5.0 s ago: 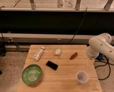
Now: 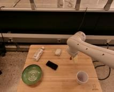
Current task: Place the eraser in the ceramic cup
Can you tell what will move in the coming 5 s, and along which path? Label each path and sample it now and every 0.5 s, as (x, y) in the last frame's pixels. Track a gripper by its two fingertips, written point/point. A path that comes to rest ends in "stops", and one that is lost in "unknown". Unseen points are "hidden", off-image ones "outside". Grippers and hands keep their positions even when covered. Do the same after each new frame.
robot's right gripper: (74, 62)/(65, 52) (73, 62)/(63, 53) (71, 62)/(61, 54) (70, 63)/(59, 55) (67, 63)/(56, 57) (66, 63)/(55, 58) (65, 63)/(53, 60) (64, 64)/(52, 61) (63, 64)/(51, 63) (62, 64)/(50, 65) (62, 64)/(50, 66)

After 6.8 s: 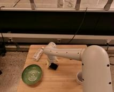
black rectangular eraser: (52, 65) (53, 64) (54, 64) (55, 63) (56, 62) (58, 62) (59, 61) (60, 61) (63, 62) (65, 62) (67, 63)
robot's right gripper: (57, 64)/(49, 68) (54, 66)/(52, 67) (54, 66)/(53, 66) (53, 63)/(52, 63) (54, 61)/(53, 61) (57, 61)/(57, 61) (60, 61)/(59, 61) (62, 61)/(61, 61) (63, 61)/(63, 61) (66, 62)/(66, 62) (69, 63)/(69, 63)

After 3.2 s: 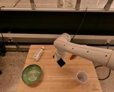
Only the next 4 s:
black rectangular eraser: (59, 61) (61, 61) (63, 62) (66, 62) (68, 63) (70, 63) (72, 64) (74, 64) (76, 65)
robot's right gripper: (60, 61)/(60, 61) (62, 61)/(62, 61) (65, 61)/(64, 62) (67, 62)/(67, 62) (70, 63)/(69, 63) (73, 64)/(72, 64) (75, 65)/(74, 65) (76, 65)/(75, 65) (77, 66)/(76, 66)

